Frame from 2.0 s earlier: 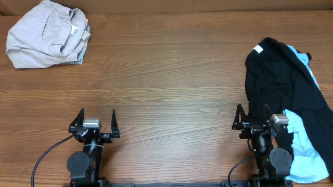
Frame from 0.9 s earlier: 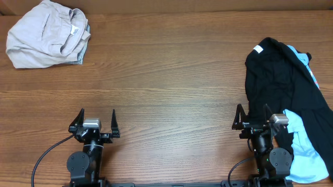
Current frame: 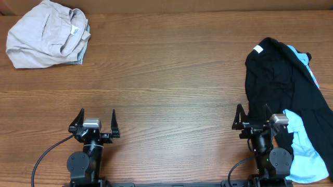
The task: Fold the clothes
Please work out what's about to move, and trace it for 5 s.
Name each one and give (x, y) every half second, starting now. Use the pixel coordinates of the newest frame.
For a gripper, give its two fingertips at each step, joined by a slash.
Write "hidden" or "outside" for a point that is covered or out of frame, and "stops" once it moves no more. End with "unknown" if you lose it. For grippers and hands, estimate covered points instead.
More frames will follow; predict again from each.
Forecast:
robot's left gripper: (84, 110)/(113, 110) (84, 110)/(113, 110) (84, 110)/(113, 110) (84, 110)/(113, 110) (84, 110)/(113, 110) (84, 109)/(113, 109) (86, 106)/(116, 108) (83, 91)/(116, 97) (83, 55)/(114, 62) (89, 53)/(117, 57) (94, 57)/(119, 60)
robot's right gripper: (239, 105)/(264, 105) (239, 105)/(264, 105) (239, 105)/(264, 105) (239, 105)/(264, 105) (239, 105)/(264, 105) (240, 104)/(265, 104) (238, 104)/(264, 99) (241, 105)/(269, 98) (242, 78)/(270, 77) (229, 50)/(254, 52) (245, 71)/(263, 79)

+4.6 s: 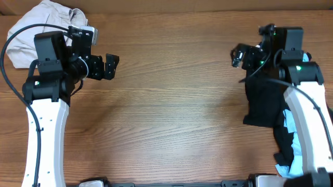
black t-shirt: (288, 98) (288, 98) (288, 98) (286, 96) (269, 96) (239, 99) (226, 101) (219, 101) (219, 101) (217, 99) (215, 98)
robot's left gripper: (90, 53)/(117, 58) (95, 58)/(120, 61) (95, 58)/(119, 61) (92, 50)/(118, 53) (78, 34)/(106, 37) (44, 40)/(74, 38) (47, 43)/(76, 41) (106, 45)/(130, 51) (144, 52)/(166, 64) (142, 50)/(164, 62) (106, 24)/(134, 32)
robot's right gripper: (233, 54)/(257, 60) (245, 76)/(262, 84) (251, 77)/(263, 83) (254, 85)/(254, 85) (219, 58)/(219, 58) (146, 84)/(150, 83) (178, 70)/(196, 71) (237, 84)/(252, 91) (239, 100)/(252, 106) (241, 101)/(243, 102) (199, 64)/(199, 64)

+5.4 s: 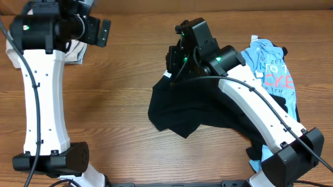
black t-shirt: (208, 99) (202, 101) (186, 98) (176, 105) (179, 110) (182, 111) (182, 111) (182, 111) (182, 111) (181, 110) (177, 105)
robot's left gripper: (75, 20)/(107, 29) (53, 14)/(88, 20) (20, 1)/(59, 2) (10, 3)/(51, 2) (18, 12)/(56, 11) (108, 31)/(132, 39) (171, 68)/(185, 86) (165, 95)/(182, 112) (157, 99)/(171, 112) (157, 101)/(157, 101) (126, 42)/(126, 42)
robot's right gripper: (168, 58)/(168, 58) (158, 59)/(159, 59) (148, 39)/(148, 39) (127, 86)/(128, 86) (133, 98)/(152, 92) (205, 49)/(228, 56) (243, 45)/(265, 57) (245, 44)/(267, 56) (245, 43)/(267, 55) (245, 41)/(267, 52) (214, 42)/(231, 46)

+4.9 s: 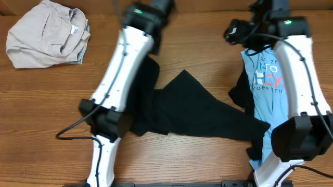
black t-shirt: (178, 105) (175, 104) (172, 102) (169, 101) (165, 81) (145, 57) (148, 60) (153, 57) (136, 26) (135, 14) (147, 32)
robot's left gripper: (137, 47)/(137, 47) (104, 41)/(104, 41) (100, 41)/(100, 41) (100, 41)/(100, 41) (92, 36)/(92, 36) (16, 6)/(16, 6) outside outside outside outside (74, 36)/(74, 36)
robot's right gripper: (222, 37)/(241, 43) (187, 61)/(201, 61) (183, 76)/(196, 73) (186, 78)/(189, 77) (193, 55)/(193, 54) (264, 2)/(264, 2) (313, 26)/(313, 26) outside outside outside (251, 34)/(251, 34)

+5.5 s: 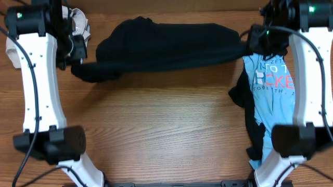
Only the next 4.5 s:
black t-shirt: (159, 48) (163, 76) (166, 86) stops
robot's left gripper: (79, 63)/(79, 63) (82, 103)/(82, 103) (86, 107)/(86, 107) (89, 85)/(89, 85) (101, 77)/(106, 75) (90, 61)/(111, 57) (108, 7)/(131, 12) (134, 21)/(153, 29) (140, 30)/(156, 35) (146, 36)/(146, 36)
robot's right gripper: (250, 53)/(250, 53) (249, 117)/(249, 117) (247, 116)/(247, 116) (240, 104)/(240, 104) (234, 98)/(238, 100) (229, 82)/(248, 89) (235, 54)/(257, 59) (235, 61)/(257, 66) (236, 60)/(259, 66) (236, 59)/(258, 64)

